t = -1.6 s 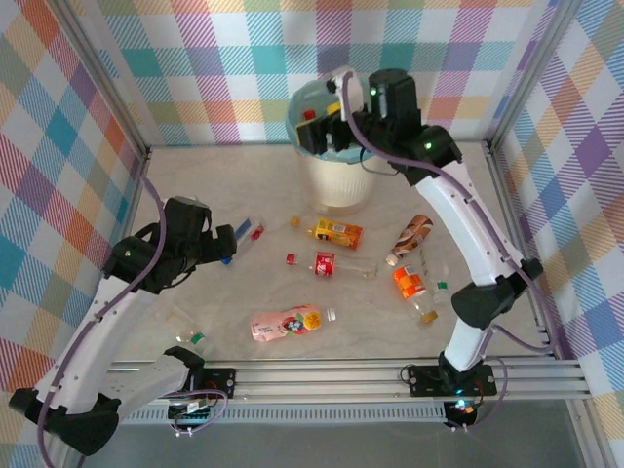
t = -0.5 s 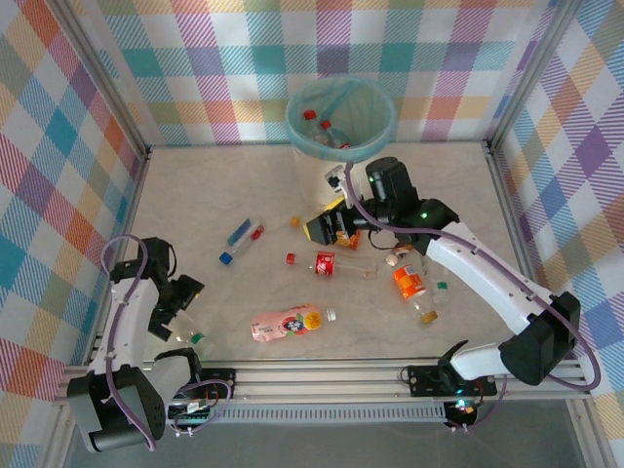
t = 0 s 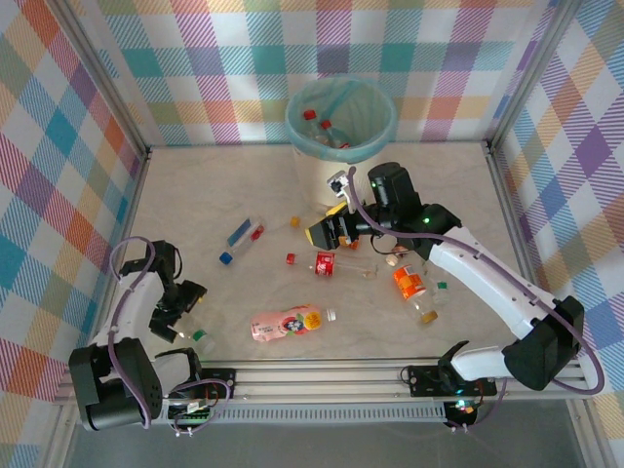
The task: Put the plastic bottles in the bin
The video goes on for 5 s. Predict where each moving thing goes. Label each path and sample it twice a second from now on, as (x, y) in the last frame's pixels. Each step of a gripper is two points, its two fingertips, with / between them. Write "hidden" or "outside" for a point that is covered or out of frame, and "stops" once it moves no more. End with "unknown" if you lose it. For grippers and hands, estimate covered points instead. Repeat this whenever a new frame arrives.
clear bottle with green label: (191, 329) (198, 322) (194, 303) (201, 267) (245, 228) (289, 188) (311, 169) (313, 168) (320, 160) (328, 120) (326, 102)
robot's left gripper: (176, 333)/(197, 303) (184, 332)/(201, 306) (188, 323)/(200, 303) (160, 241)/(175, 225) (252, 170)/(274, 175) (297, 168)/(317, 180) (305, 172)/(325, 184) (311, 174)/(330, 188) (309, 172)/(334, 189) (260, 162)/(297, 179) (213, 177)/(254, 190)
robot's right gripper: (307, 232)/(326, 217) (307, 232)/(326, 216) (309, 232)/(329, 216) (313, 215)/(334, 197) (310, 192)/(331, 170) (309, 179)/(334, 159) (305, 176)/(331, 160) (305, 176)/(326, 161) (309, 169)/(326, 158) (325, 121)/(344, 110) (317, 95)/(336, 87)

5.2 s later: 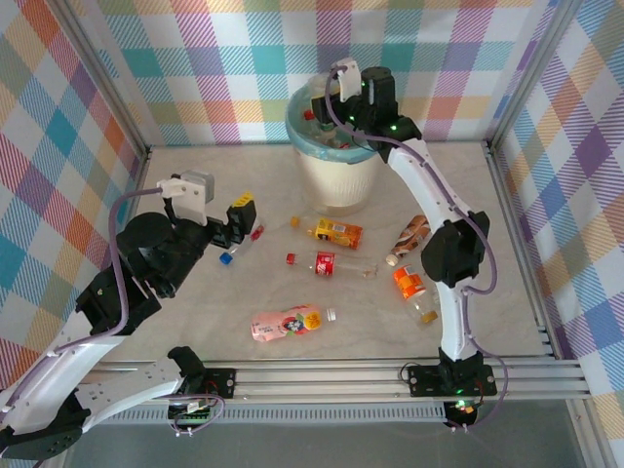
clear bottle with green label: (324, 105) (328, 116) (333, 126) (337, 137) stops
pink bottle with white cap: (291, 323) (291, 323) (291, 323) (291, 323) (291, 323) (291, 323) (291, 323) (291, 320) (297, 305) (308, 282) (318, 259)
robot's left gripper: (208, 181)/(249, 194) (211, 188)/(251, 200) (213, 191)/(253, 203) (220, 190)/(260, 203) (254, 224)/(281, 250) (293, 261)/(307, 293) (298, 288)/(305, 321) (286, 308)/(292, 336) (289, 299)/(294, 320) (301, 249)/(311, 270) (324, 243)/(331, 266)
robot's right gripper: (313, 100)/(332, 92) (317, 106)/(335, 98) (315, 115)/(337, 107) (316, 85)/(341, 76) (319, 99)/(344, 88) (367, 167)/(398, 154) (380, 180)/(412, 166) (378, 180)/(410, 166) (383, 178)/(416, 163) (373, 186)/(396, 155) (355, 219)/(353, 183)

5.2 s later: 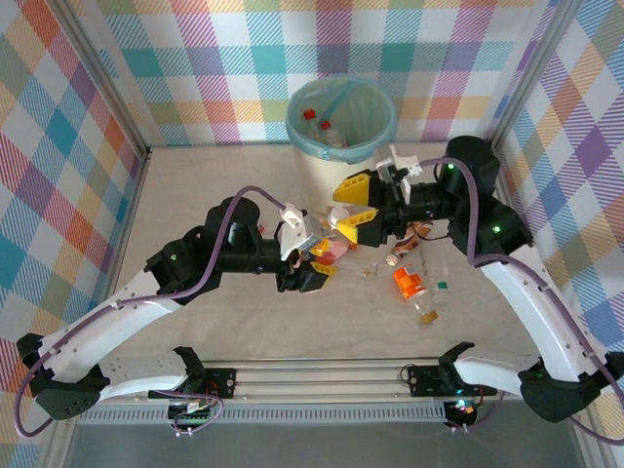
pink bottle with white cap: (323, 250) (323, 249) (321, 242) (327, 176) (346, 120) (362, 120) (359, 127) (354, 131) stops
robot's left gripper: (329, 246)/(335, 269) (328, 245)/(335, 268) (325, 240)/(334, 267) (279, 212)/(305, 251) (247, 204)/(286, 228) (245, 207)/(284, 230) (245, 208)/(284, 230) (244, 209)/(283, 231) (229, 202)/(271, 216) (211, 220)/(247, 219) (225, 243)/(255, 241)
robot's right gripper: (338, 224)/(335, 198) (332, 228)/(326, 208) (330, 225)/(326, 212) (330, 164)/(334, 150) (341, 66)/(353, 60) (355, 106)/(366, 103) (352, 117)/(361, 114) (340, 113)/(363, 108) (329, 93)/(355, 83) (344, 159)/(367, 144) (353, 182)/(377, 166)

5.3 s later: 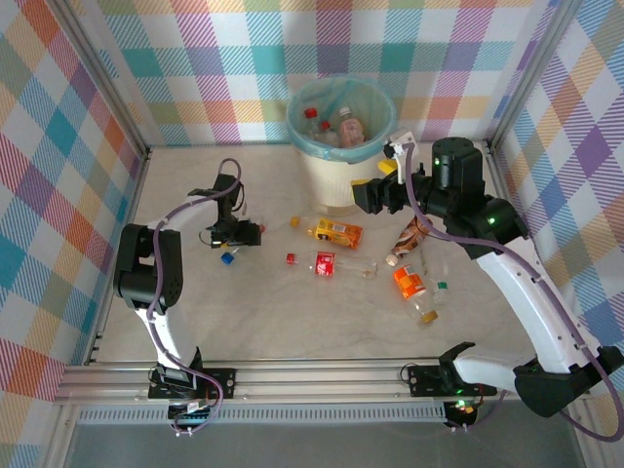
clear bottle with blue cap: (244, 239) (244, 236) (252, 216) (269, 181) (293, 188) (307, 188) (311, 176) (330, 114) (354, 116) (355, 132) (354, 139)
robot's left gripper: (229, 245)/(254, 244) (232, 246)/(252, 245) (230, 227)/(249, 226) (260, 192)/(277, 200) (284, 195)/(298, 209) (296, 200)/(309, 216) (282, 191)/(305, 219) (265, 190)/(292, 221) (266, 201)/(293, 231) stops
robot's right gripper: (353, 183)/(378, 166) (353, 186)/(378, 168) (356, 186)/(380, 168) (335, 181)/(350, 158) (304, 193)/(312, 164) (293, 197)/(301, 170) (297, 181)/(307, 159) (312, 103)/(332, 87) (340, 110)/(360, 101) (341, 126)/(360, 120) (340, 115)/(366, 107)

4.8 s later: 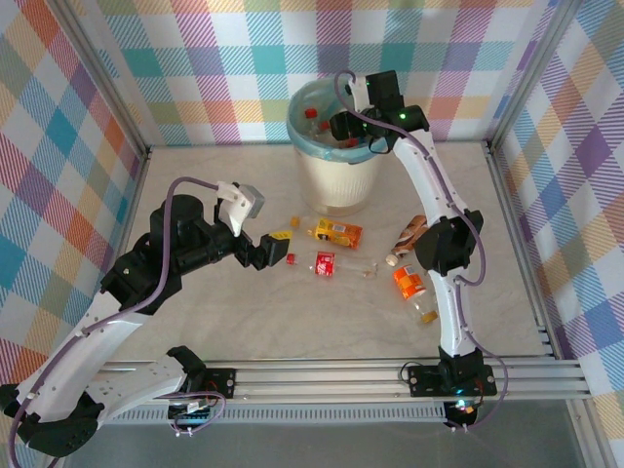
clear cola bottle with red label: (333, 264) (333, 264) (333, 264) (333, 264) (334, 259) (334, 241) (334, 223) (329, 199) (326, 197) (320, 193) (321, 140)
robot's left gripper: (262, 204)/(291, 233) (267, 205)/(295, 231) (277, 222)/(299, 252) (310, 247)/(316, 280) (324, 252)/(326, 283) (329, 257)/(330, 281) (327, 241)/(331, 262) (314, 203)/(327, 225) (318, 204)/(329, 227) (307, 201)/(320, 230) (254, 186)/(285, 226)
robot's right gripper: (338, 125)/(363, 117) (342, 88)/(372, 77) (364, 152)/(393, 138) (390, 199)/(421, 186) (383, 196)/(412, 183) (375, 194)/(404, 181) (375, 193)/(404, 179) (369, 183)/(391, 152) (338, 179)/(347, 153) (330, 170)/(333, 153) (332, 106)/(347, 89)

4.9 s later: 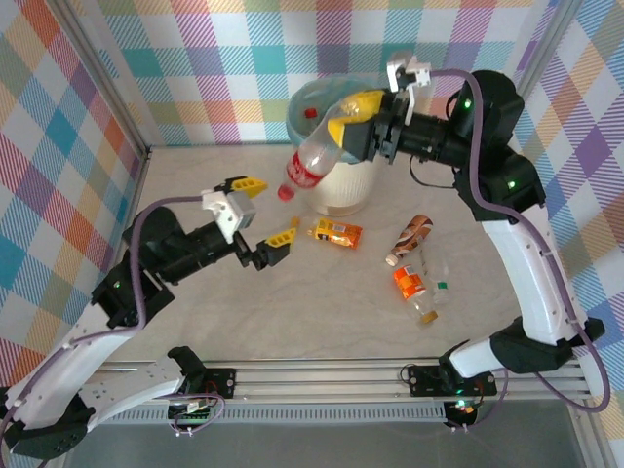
clear cola bottle with red label: (322, 148) (320, 105) (318, 118) (317, 128) stops
robot's left gripper: (268, 187)/(296, 228) (211, 192)/(253, 221) (215, 198)/(255, 227) (217, 202)/(257, 230) (224, 202)/(263, 229) (234, 200)/(272, 227) (281, 217)/(299, 253) (310, 220)/(317, 254) (316, 210)/(321, 242) (318, 223)/(321, 251) (315, 234)/(317, 254)
robot's right gripper: (332, 123)/(343, 106) (312, 78)/(332, 66) (309, 104)/(324, 95) (308, 132)/(324, 123) (304, 140)/(325, 129) (305, 91)/(331, 76) (333, 146)/(359, 131) (379, 182)/(412, 164) (383, 184)/(417, 164) stops

